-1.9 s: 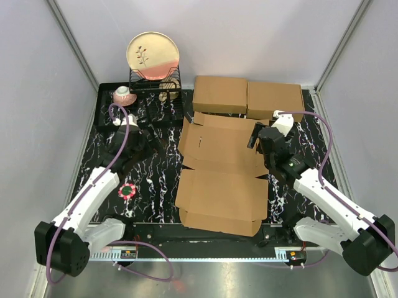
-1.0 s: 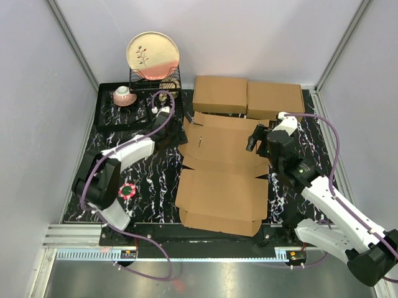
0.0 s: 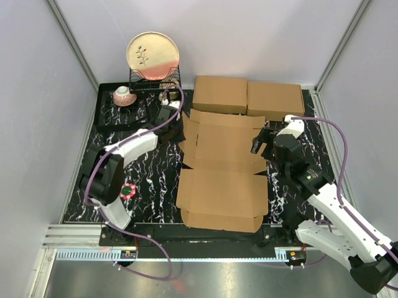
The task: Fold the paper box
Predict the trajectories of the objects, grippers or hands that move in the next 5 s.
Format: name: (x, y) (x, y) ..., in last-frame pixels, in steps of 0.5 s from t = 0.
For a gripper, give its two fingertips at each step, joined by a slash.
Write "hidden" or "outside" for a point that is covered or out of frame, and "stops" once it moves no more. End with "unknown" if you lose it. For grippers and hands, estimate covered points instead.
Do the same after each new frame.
unfolded brown cardboard box: (223, 171) (215, 170) (212, 181) (214, 210) (217, 222) stops
robot's left gripper: (184, 137)/(184, 137) (178, 128)/(178, 128) (171, 138)/(171, 138) (163, 163)/(179, 163) (157, 145)/(174, 145) (174, 166)/(191, 166) (175, 154)/(192, 152) (183, 156)/(190, 155) (193, 152)/(193, 152) (191, 153)/(191, 153) (189, 158)/(189, 158)
robot's right gripper: (255, 139)/(275, 143) (270, 130)/(291, 135) (270, 129)/(292, 134) (264, 138)/(285, 141) (250, 142)/(269, 144) (234, 152)/(251, 153) (232, 149)/(250, 150) (233, 148)/(250, 149) (233, 149)/(251, 150) (240, 145)/(258, 146) (233, 145)/(250, 144)

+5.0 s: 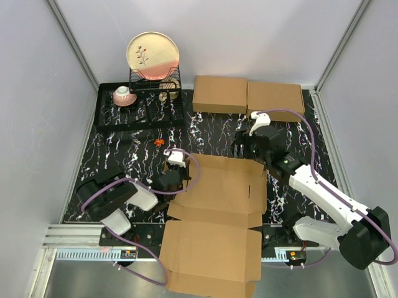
unfolded brown cardboard box: (215, 225) (216, 226) (216, 227) (215, 227) (215, 227) (212, 226) (207, 223) stops
robot's left gripper: (189, 159)/(189, 159) (191, 162)/(191, 162) (190, 163)/(190, 163) (189, 163)/(189, 163) (189, 163)/(189, 163) (188, 163)/(188, 164) (175, 144)/(191, 146) (164, 139)/(182, 138) (158, 146)/(174, 144) (177, 152)/(183, 152) (157, 145)/(169, 143)
robot's right gripper: (231, 146)/(247, 144) (213, 153)/(222, 146) (203, 162)/(210, 156) (197, 159)/(203, 153) (198, 162)/(202, 156) (198, 163)/(200, 161) (208, 158)/(209, 157) (215, 155)/(216, 154) (218, 159)/(219, 158) stops

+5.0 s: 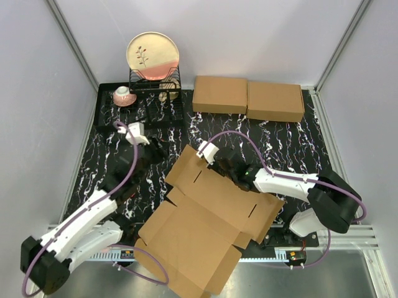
unfolded brown cardboard box: (206, 222) (206, 222) (206, 222) (206, 222) (206, 222) (205, 222) (205, 223) (214, 225) (217, 226) (216, 225) (211, 217)
robot's left gripper: (157, 145)/(169, 143) (164, 187)/(177, 183) (167, 194)/(175, 192) (181, 190)/(182, 190) (165, 186)/(184, 185) (165, 195)/(178, 194) (179, 195)/(180, 195) (185, 205)/(186, 206) (188, 202)/(200, 209) (170, 178)/(189, 182) (151, 167)/(170, 164)

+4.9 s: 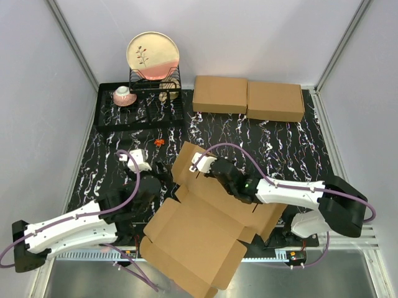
unfolded brown cardboard box: (210, 219) (215, 202) (219, 197) (220, 202) (221, 204) (222, 205) stops
robot's left gripper: (149, 168)/(169, 164) (153, 161)/(172, 156) (153, 157)/(170, 150) (158, 157)/(176, 151) (165, 156)/(182, 153) (170, 152)/(188, 152) (180, 153)/(194, 156) (187, 156)/(190, 156) (189, 159)/(189, 159) (185, 158)/(191, 160) (189, 159)/(191, 160)
robot's right gripper: (218, 157)/(218, 157) (221, 145)/(221, 144) (214, 151)/(214, 150) (213, 159)/(213, 158) (216, 161)/(216, 160) (217, 160)/(218, 159) stops

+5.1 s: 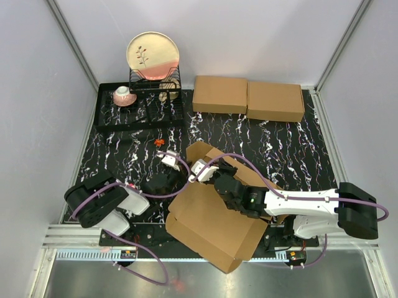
unfolded brown cardboard box: (221, 208) (218, 213) (220, 217) (226, 216) (227, 211) (216, 202) (221, 191) (225, 180) (230, 173) stops
robot's left gripper: (191, 160)/(191, 160) (190, 162)/(190, 162) (194, 169)/(194, 169) (199, 176)/(199, 176) (199, 176)/(199, 176) (189, 159)/(189, 159) (183, 139)/(183, 139) (182, 145)/(182, 145) stops
robot's right gripper: (218, 158)/(219, 157) (222, 156)/(222, 156) (224, 156)/(224, 156) (224, 159)/(224, 158) (227, 160)/(227, 159) (218, 148)/(218, 148) (212, 128)/(212, 128) (213, 134)/(217, 130) (216, 130)/(221, 125) (220, 130)/(224, 125) (217, 131)/(220, 127)

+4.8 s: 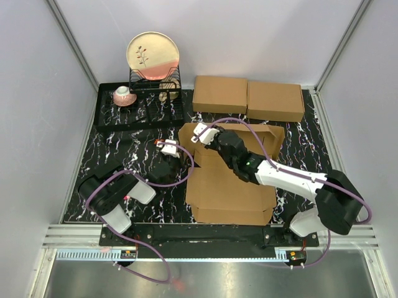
unfolded brown cardboard box: (232, 173) (232, 173) (233, 174) (230, 176) (226, 176) stops
robot's left gripper: (184, 147)/(184, 147) (185, 147)/(185, 147) (189, 145)/(189, 145) (193, 141)/(193, 141) (193, 139)/(193, 139) (199, 143)/(199, 143) (197, 149)/(203, 151) (179, 147)/(190, 149) (180, 134)/(190, 134) (192, 134)/(200, 135) (194, 139)/(202, 140)
robot's right gripper: (217, 131)/(220, 126) (220, 128)/(222, 126) (224, 128)/(225, 127) (226, 131)/(227, 130) (225, 131)/(225, 131) (227, 132)/(228, 131) (228, 132)/(229, 132) (228, 132)/(229, 132) (227, 134)/(228, 133) (227, 135)/(228, 134) (226, 137)/(226, 136)

